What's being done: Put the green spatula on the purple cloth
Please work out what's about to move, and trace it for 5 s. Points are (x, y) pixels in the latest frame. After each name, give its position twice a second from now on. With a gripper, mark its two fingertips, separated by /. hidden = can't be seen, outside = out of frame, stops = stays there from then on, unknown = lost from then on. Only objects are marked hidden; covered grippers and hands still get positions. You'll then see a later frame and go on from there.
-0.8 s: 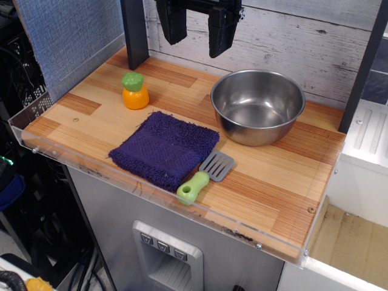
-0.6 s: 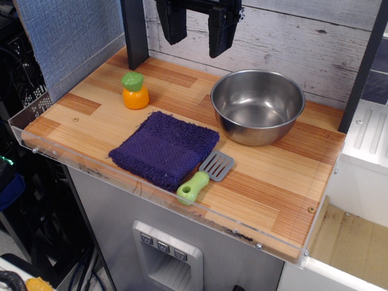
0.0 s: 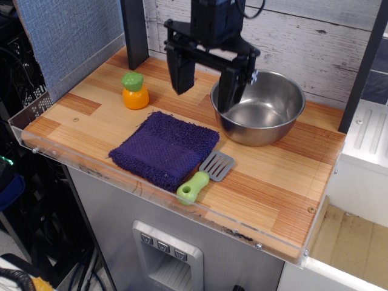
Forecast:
green-handled spatula: (206, 176) (206, 176) (206, 176) (209, 177) (215, 179) (221, 180) (232, 177) (205, 145) (153, 92) (98, 82) (119, 109)
black robot gripper: (183, 92)/(226, 112) (187, 136)/(230, 160) (191, 161)/(233, 186) (193, 176)/(233, 201) (195, 184)/(233, 210) (198, 190)/(233, 215) (211, 186)/(234, 203) (184, 151)/(202, 164) (131, 96)/(150, 106) (75, 87)/(94, 96) (97, 114)/(116, 124)

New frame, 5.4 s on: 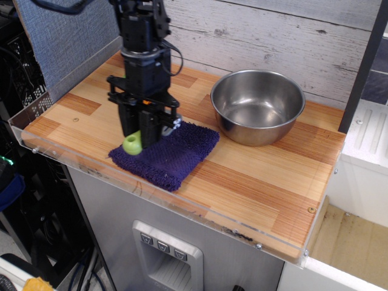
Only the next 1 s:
green-handled spatula: (152, 132) (166, 137) (173, 142)
black robot gripper: (132, 137)/(149, 147) (146, 138)/(165, 148) (151, 132)/(179, 145)

